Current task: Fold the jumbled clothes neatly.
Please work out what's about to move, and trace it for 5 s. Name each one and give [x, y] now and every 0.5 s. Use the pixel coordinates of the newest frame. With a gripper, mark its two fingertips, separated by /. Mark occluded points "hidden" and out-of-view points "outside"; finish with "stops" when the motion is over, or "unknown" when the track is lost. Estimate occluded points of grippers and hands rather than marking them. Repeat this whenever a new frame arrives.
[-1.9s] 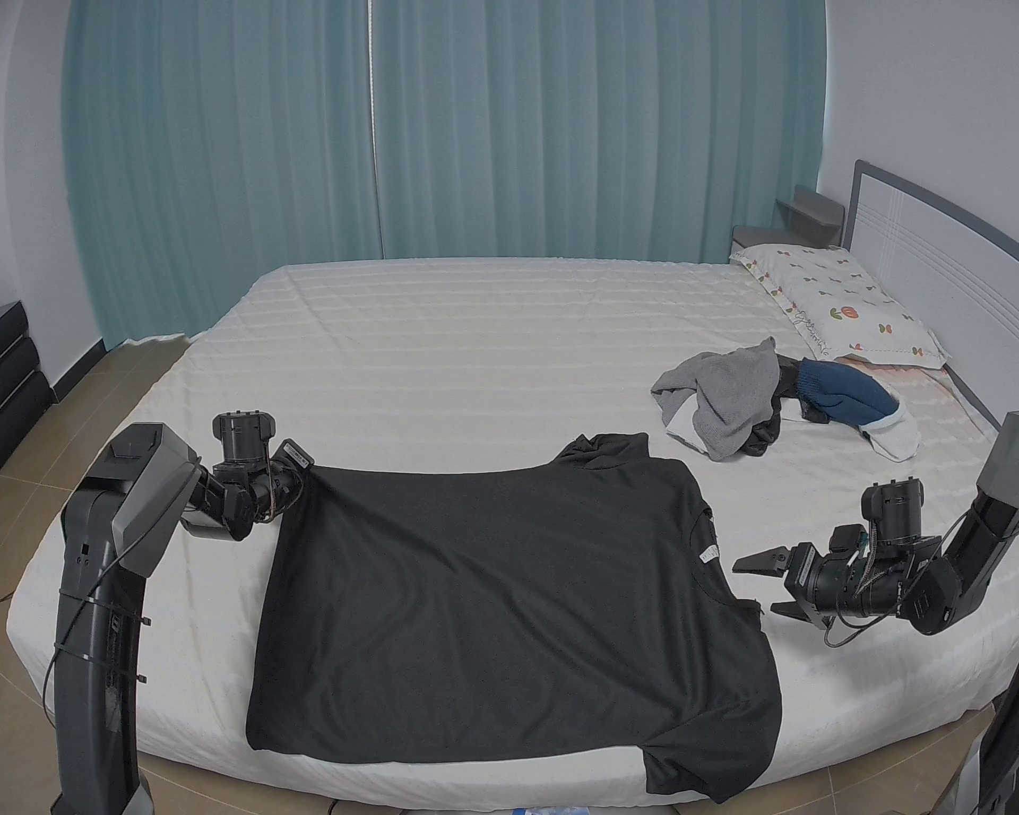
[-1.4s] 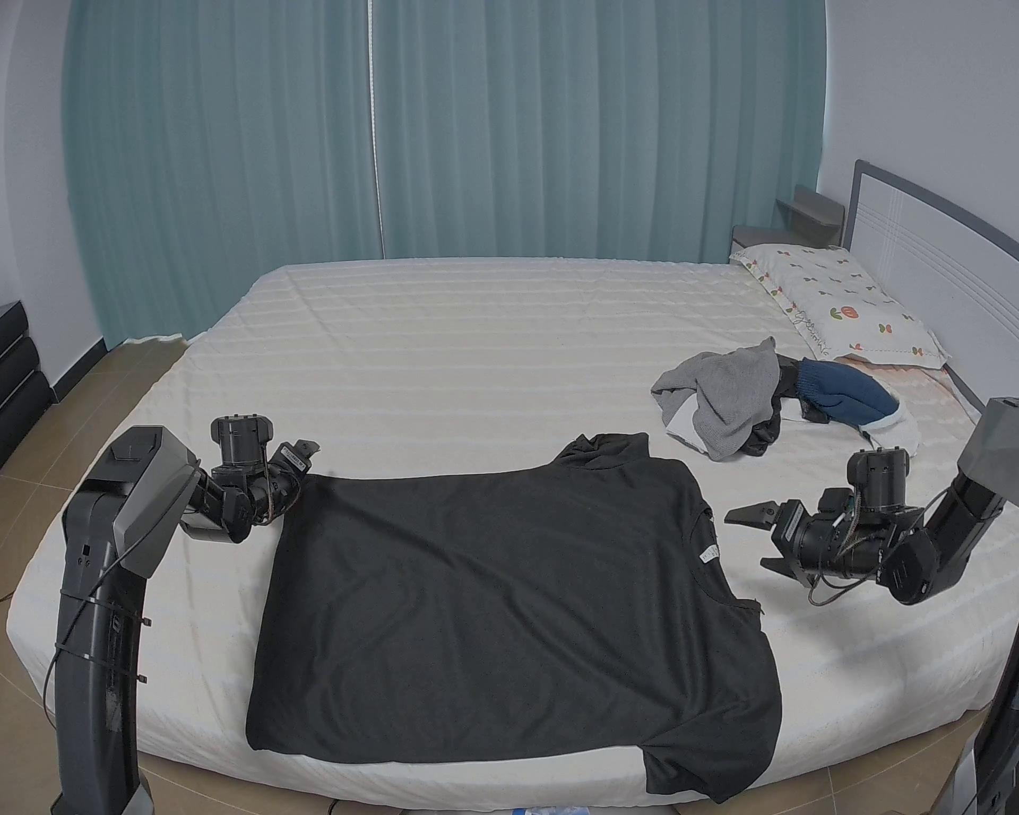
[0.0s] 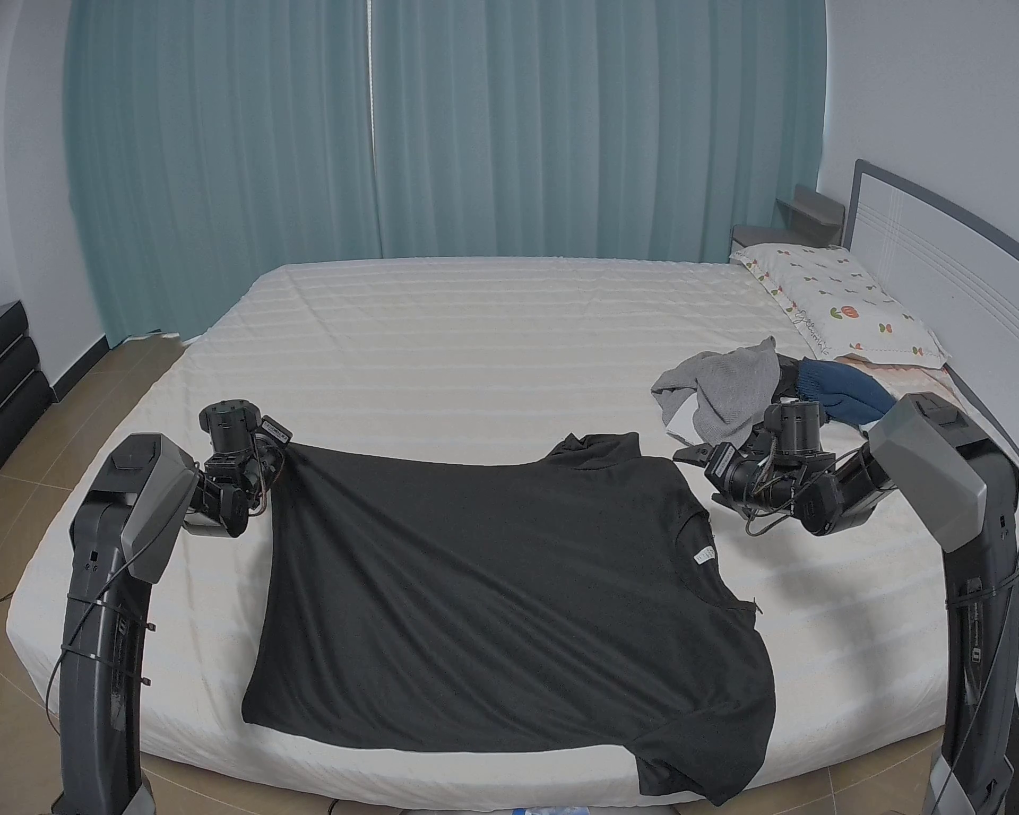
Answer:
black T-shirt: [511, 603] [508, 602] [508, 602] [509, 600] [511, 597] [510, 597] [510, 597] [510, 588] [510, 578] [511, 567] [511, 560]
robot's left gripper: [271, 439]/[273, 436] [268, 443]/[270, 440] [270, 449]/[272, 446] [271, 450]/[273, 447] [271, 440]/[272, 437] [275, 443]/[277, 440] [266, 468]/[294, 424] [257, 489]/[284, 440] [246, 544]/[275, 490] [238, 629]/[269, 573] [250, 645]/[283, 592]
robot's right gripper: [676, 452]/[712, 490] [661, 441]/[696, 477] [653, 437]/[689, 470] [671, 453]/[673, 455] [692, 421]/[694, 423] [695, 417]/[697, 418] [670, 427]/[706, 450] [687, 429]/[726, 461] [717, 472]/[755, 514] [739, 547]/[775, 594] [740, 566]/[776, 612]

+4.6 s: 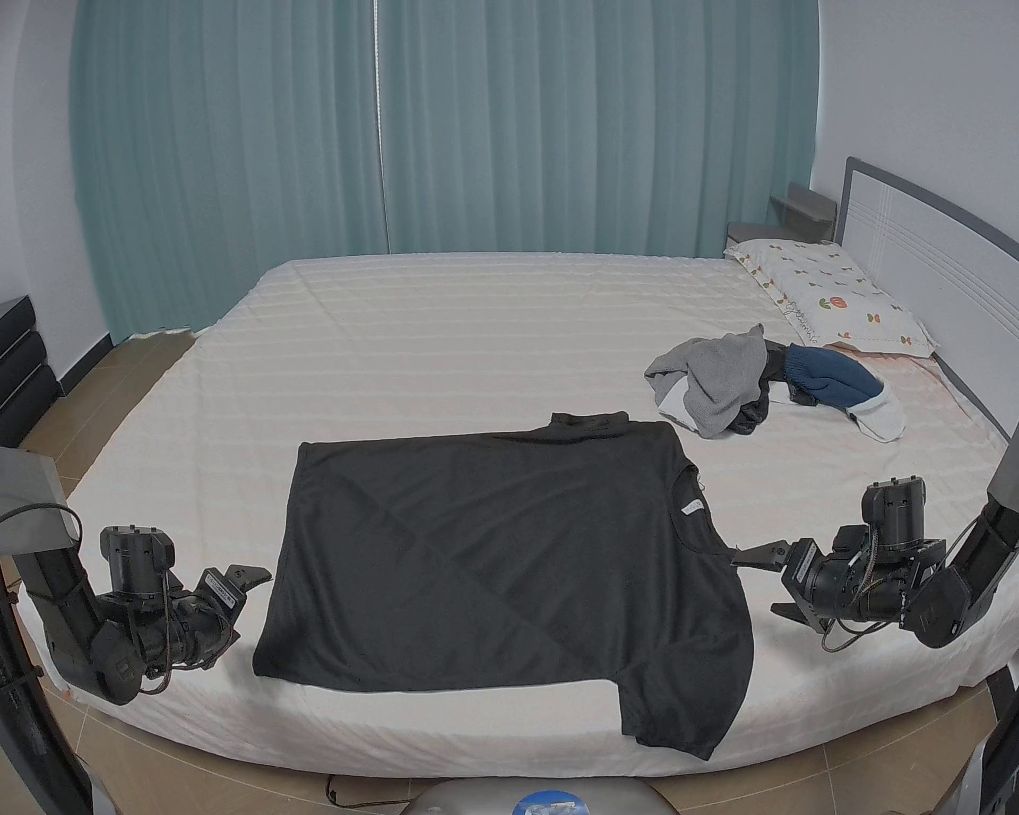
black T-shirt: [511, 565] [511, 558] [511, 551] stops
robot's left gripper: [237, 635]/[268, 579] [253, 648]/[288, 596] [254, 645]/[295, 599] [274, 632]/[279, 626] [260, 637]/[262, 634] [249, 631]/[252, 628] [249, 632]/[252, 629] [246, 641]/[248, 639] [233, 649]/[236, 647] stops
robot's right gripper: [740, 555]/[776, 601] [739, 568]/[776, 614] [738, 569]/[775, 614] [736, 578]/[774, 620] [726, 607]/[769, 642] [706, 626]/[751, 654] [741, 659]/[744, 660] [764, 669]/[766, 670] [760, 667]/[763, 668] [709, 632]/[752, 651] [710, 646]/[723, 653]

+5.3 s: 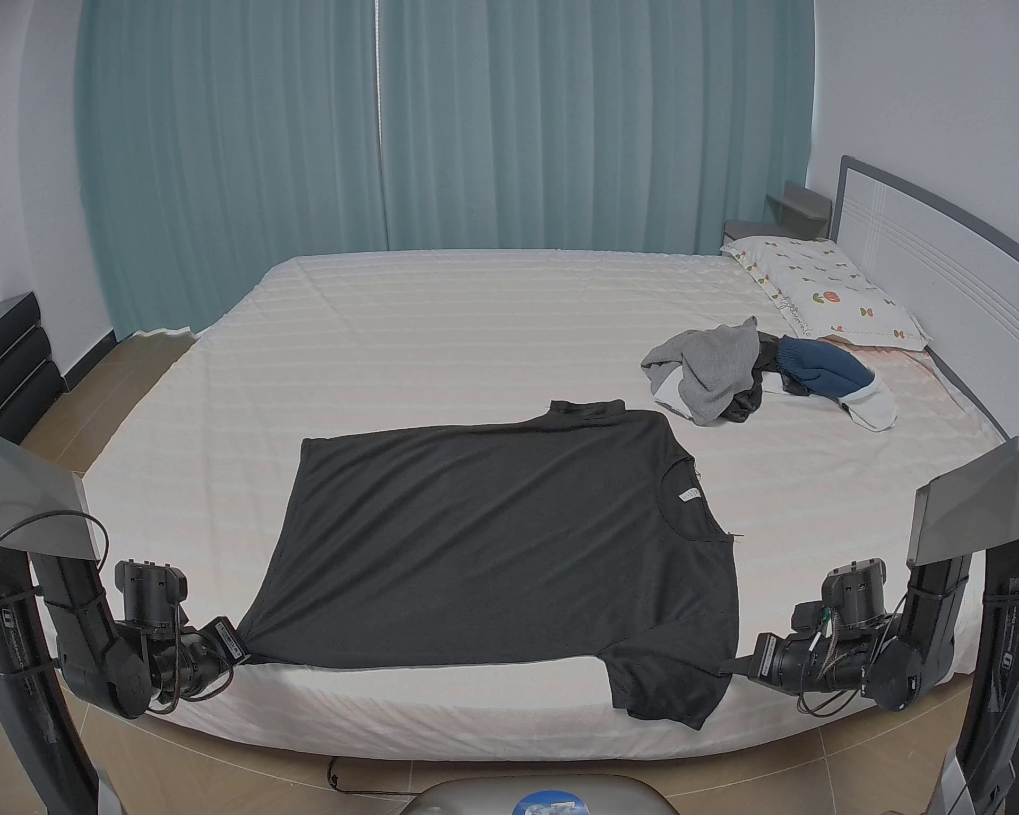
black T-shirt: [505, 548] [508, 557] [508, 562] [506, 564] [503, 565] [531, 575] [547, 596] [560, 613] [549, 617] stops
robot's left gripper: [236, 651]/[239, 649] [235, 656]/[238, 654] [238, 665]/[241, 663] [213, 667]/[264, 635] [209, 647]/[254, 608] [209, 646]/[253, 605] [218, 643]/[261, 601] [232, 637]/[272, 591] [238, 619]/[278, 571] [263, 526]/[300, 475] [301, 470]/[336, 423]
robot's right gripper: [727, 661]/[729, 662] [749, 685]/[752, 685] [747, 695]/[752, 696] [726, 661]/[771, 676] [737, 619]/[776, 644] [742, 599]/[779, 627] [747, 585]/[783, 615] [747, 584]/[783, 614] [747, 578]/[781, 612] [746, 562]/[777, 601] [740, 538]/[770, 579]

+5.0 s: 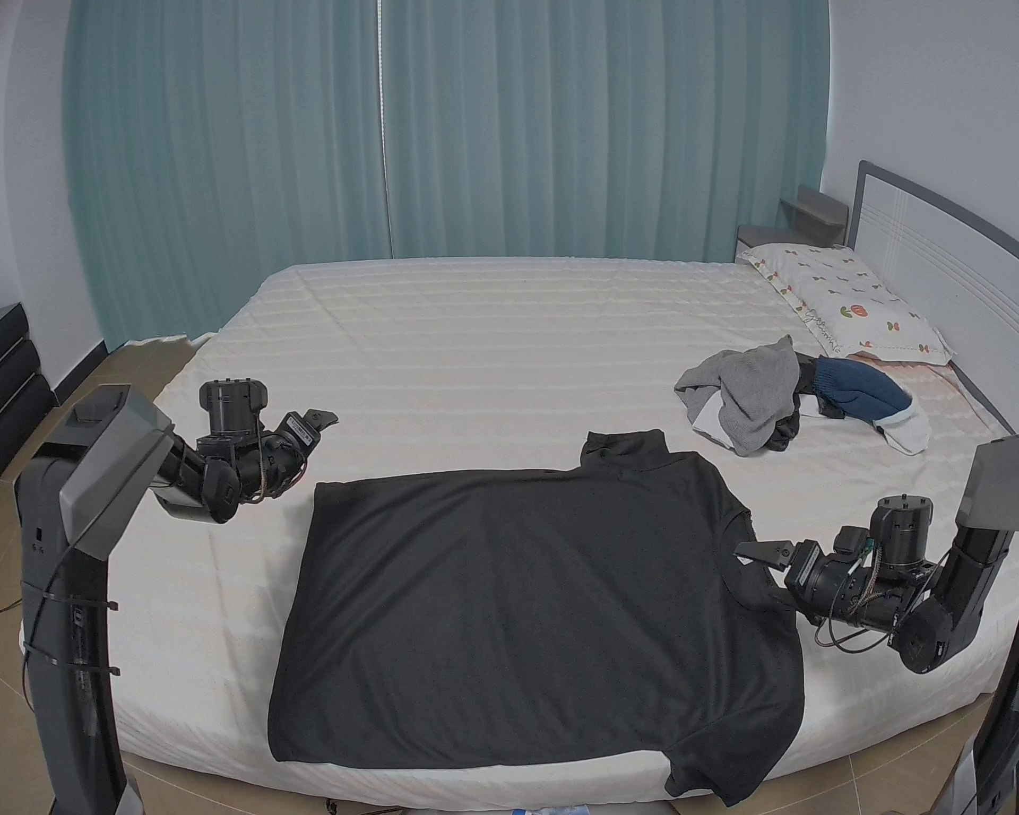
black T-shirt: [541, 619] [541, 619] [541, 619] [540, 616] [540, 616] [538, 614] [540, 602] [537, 603] [536, 598] [535, 593] [536, 581]
robot's left gripper: [301, 470]/[336, 423] [313, 500]/[349, 458] [323, 496]/[341, 476] [315, 475]/[317, 473] [313, 478]/[315, 475] [308, 469]/[310, 467] [300, 461]/[302, 459] [301, 468]/[308, 460] [285, 491]/[317, 446] [275, 498]/[306, 446] [265, 598]/[300, 543]
robot's right gripper: [740, 538]/[770, 579] [727, 469]/[758, 515] [721, 431]/[751, 476] [708, 426]/[743, 462] [683, 432]/[719, 465] [700, 453]/[703, 455] [706, 420]/[708, 422] [696, 430]/[707, 439] [696, 415]/[733, 446] [714, 449]/[753, 482] [738, 514]/[775, 555]

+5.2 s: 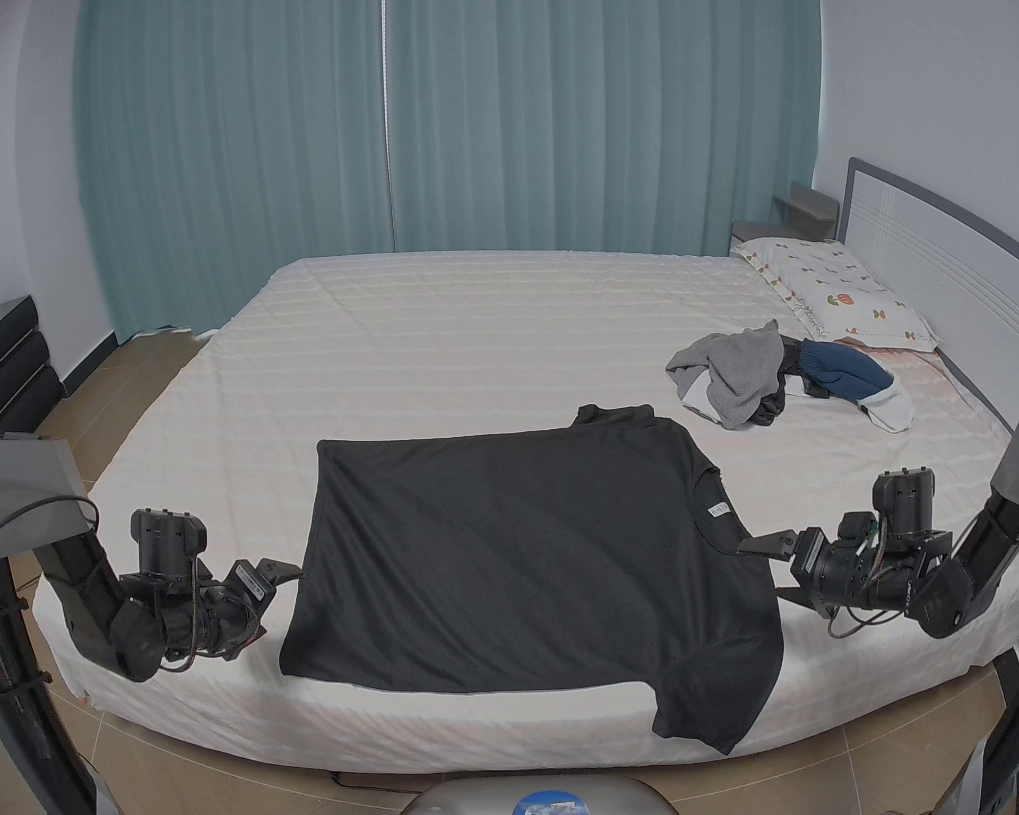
black T-shirt: [537, 563] [537, 554] [537, 554] [537, 554] [536, 554] [535, 553] [535, 552] [535, 552] [534, 546] stops
robot's left gripper: [264, 632]/[299, 578] [280, 654]/[321, 606] [285, 661]/[331, 617] [300, 645]/[325, 622] [297, 645]/[300, 643] stops
robot's right gripper: [745, 547]/[779, 591] [750, 568]/[781, 613] [750, 571]/[782, 616] [749, 563]/[779, 607] [750, 575]/[782, 617] [752, 603]/[793, 633] [750, 606]/[791, 635] [752, 600]/[784, 623] [767, 567]/[769, 569] [753, 550]/[766, 560] [749, 581]/[783, 603]

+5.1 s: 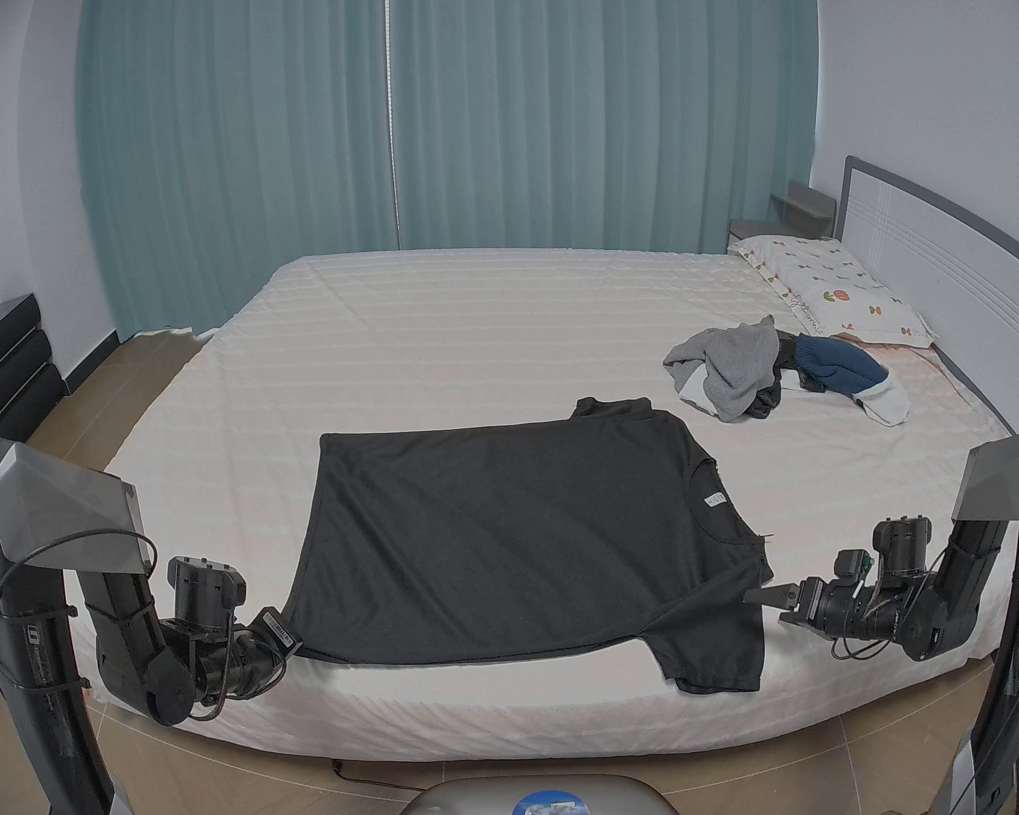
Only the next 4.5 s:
black T-shirt: [533, 543] [533, 543] [534, 544] [537, 548] [537, 559] [538, 570] [538, 581] [536, 595] stops
robot's left gripper: [293, 645]/[296, 642] [293, 645]/[296, 642] [293, 645]/[296, 642] [292, 648]/[295, 645] [280, 665]/[283, 662] [271, 678]/[275, 676] [266, 693]/[270, 691] [261, 717]/[265, 717] [250, 735]/[255, 735] [249, 684]/[253, 683]
robot's right gripper: [748, 595]/[782, 613] [735, 614]/[768, 628] [750, 623]/[753, 624] [776, 649]/[777, 649] [791, 668]/[793, 669] [795, 694]/[797, 695] [801, 709]/[803, 709] [808, 724]/[810, 724] [813, 733]/[815, 732] [821, 680]/[823, 680]

